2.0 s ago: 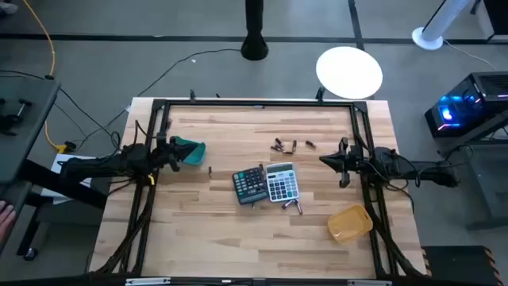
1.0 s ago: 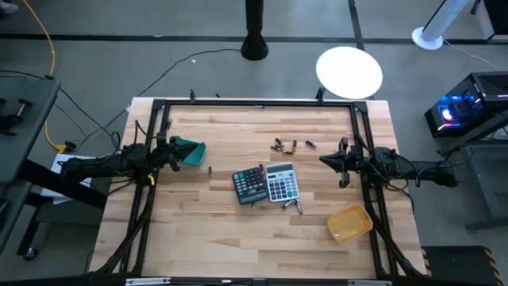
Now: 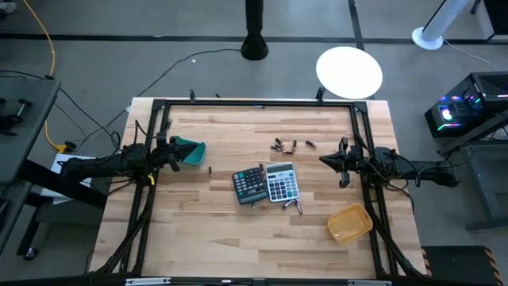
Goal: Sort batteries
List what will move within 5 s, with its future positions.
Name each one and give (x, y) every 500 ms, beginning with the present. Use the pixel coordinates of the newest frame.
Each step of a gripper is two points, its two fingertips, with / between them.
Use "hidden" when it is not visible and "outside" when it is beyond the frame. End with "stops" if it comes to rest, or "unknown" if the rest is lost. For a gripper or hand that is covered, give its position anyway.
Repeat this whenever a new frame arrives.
robot's right gripper: (319, 158)/(319, 158) (319, 158)/(319, 158) (319, 158)/(319, 158) (322, 151)/(322, 151) (318, 138)/(318, 138) (306, 146)/(309, 144) (306, 148)/(312, 141) (313, 150)/(313, 150) (329, 171)/(330, 171) (351, 227)/(352, 227) (349, 214)/(350, 214)

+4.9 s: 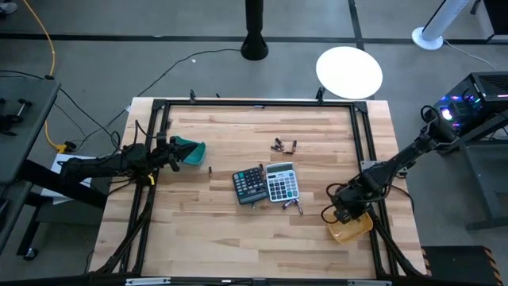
yellow plastic container: (350, 224) (342, 203) (335, 188) (328, 174) (325, 168) stops
black and copper battery: (294, 146) (294, 146) (294, 146) (294, 146) (294, 146) (294, 146) (294, 146) (294, 145) hidden hidden (326, 175)
robot's right gripper: (353, 218)/(354, 218) (336, 190)/(337, 190) (325, 167)/(326, 166) (316, 162)/(317, 162) (323, 164)/(329, 160) (292, 129)/(298, 126) (293, 142)/(299, 141) (293, 148)/(299, 147) (303, 138)/(304, 138) (325, 156)/(327, 155) (322, 165)/(327, 162)

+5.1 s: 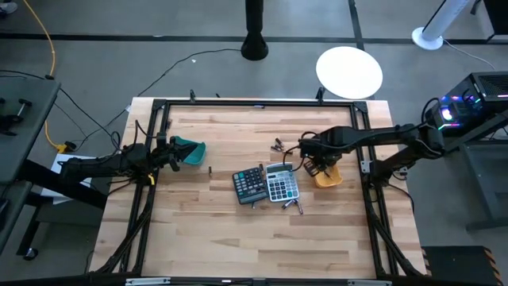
black and copper battery: (288, 153) (288, 153) hidden hidden hidden (315, 164) (319, 164) (320, 164) (320, 164) hidden (319, 164)
black and copper battery: (279, 142) (279, 142) hidden (279, 142) (279, 142) (279, 142) hidden hidden hidden (319, 178) (320, 179)
slim dark battery: (275, 149) (275, 149) (275, 149) (275, 149) (275, 149) (275, 149) hidden hidden (266, 165) (270, 163) (270, 163)
robot's right gripper: (320, 164)/(326, 160) (290, 156)/(294, 150) (286, 157)/(288, 150) (298, 147)/(298, 146) (324, 166)/(328, 163) (287, 144)/(294, 141) (275, 143)/(281, 139) (286, 137)/(286, 136) (318, 157)/(320, 156) (308, 155)/(314, 152) (279, 144)/(282, 139)

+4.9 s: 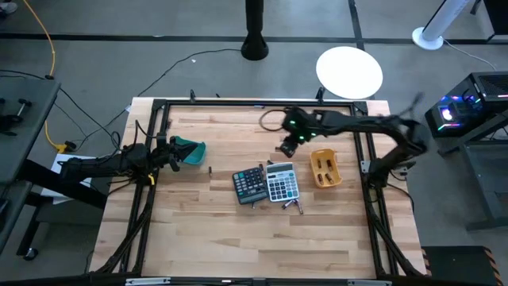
black and copper battery: (280, 149) hidden hidden hidden hidden hidden (322, 170) stops
robot's right gripper: (283, 144)/(287, 139) (279, 153)/(281, 146) (288, 146)/(288, 145) (320, 155)/(321, 154) (325, 170)/(329, 165) (301, 200)/(305, 194) (298, 213)/(304, 208) (295, 203)/(295, 203) (236, 156)/(236, 156) (199, 147)/(199, 147) (189, 142)/(193, 139)

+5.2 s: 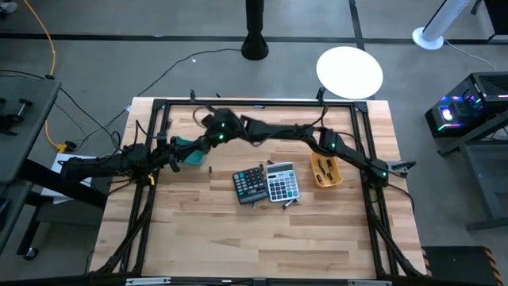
teal plastic container: (187, 151) (187, 151) (187, 151) (199, 153) (227, 153) stops
black calculator: (250, 185) (250, 185) (250, 185) (250, 185) (250, 185) (250, 185) (250, 185) (235, 202) (212, 215) (195, 222) (191, 222)
slim dark battery: (210, 171) (210, 171) (210, 171) (211, 171) (223, 174) hidden hidden hidden hidden (213, 169) (212, 169)
silver battery: (253, 203) (253, 203) (253, 203) (253, 203) (253, 203) (253, 203) (253, 203) (260, 210) stops
robot's left gripper: (197, 145)/(197, 145) (195, 140)/(195, 140) (196, 154)/(196, 154) (219, 156)/(219, 156) (256, 145)/(256, 145) (249, 171)/(249, 171) (250, 185)/(250, 185) (234, 200)/(234, 200) (213, 230)/(213, 230) (187, 223)/(187, 223) (190, 188)/(190, 188)
robot's right gripper: (189, 144)/(194, 141) (246, 139)/(249, 130) (289, 143)/(296, 139) (289, 153)/(295, 148) (290, 160)/(295, 154) (294, 163)/(299, 156) (293, 162)/(298, 155) (294, 162)/(299, 155) (294, 167)/(298, 160) (277, 179)/(281, 173) (262, 171)/(267, 167)

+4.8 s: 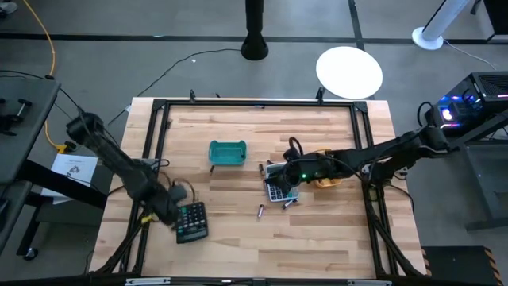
slim dark battery: (212, 169) hidden hidden hidden hidden hidden (265, 217) hidden hidden (263, 216) (264, 217)
silver battery: (260, 211) (260, 211) (260, 211) (261, 212) (265, 216) (270, 220) (272, 222) hidden hidden hidden hidden
robot's left gripper: (179, 211)/(179, 211) (205, 171)/(209, 173) (210, 170)/(218, 173) (211, 169)/(212, 169) (214, 174)/(214, 174) (222, 171)/(222, 171) (227, 183)/(227, 183) (226, 187)/(226, 187) (236, 184)/(236, 184) (235, 164)/(235, 164) (226, 144)/(226, 144)
robot's right gripper: (265, 179)/(269, 175) (260, 162)/(265, 158) (264, 168)/(269, 162) (266, 169)/(271, 163) (266, 169)/(271, 163) (274, 181)/(280, 174) (281, 229)/(285, 219) (273, 231)/(276, 221) (301, 195)/(301, 194) (320, 174)/(321, 174) (311, 169)/(312, 169)

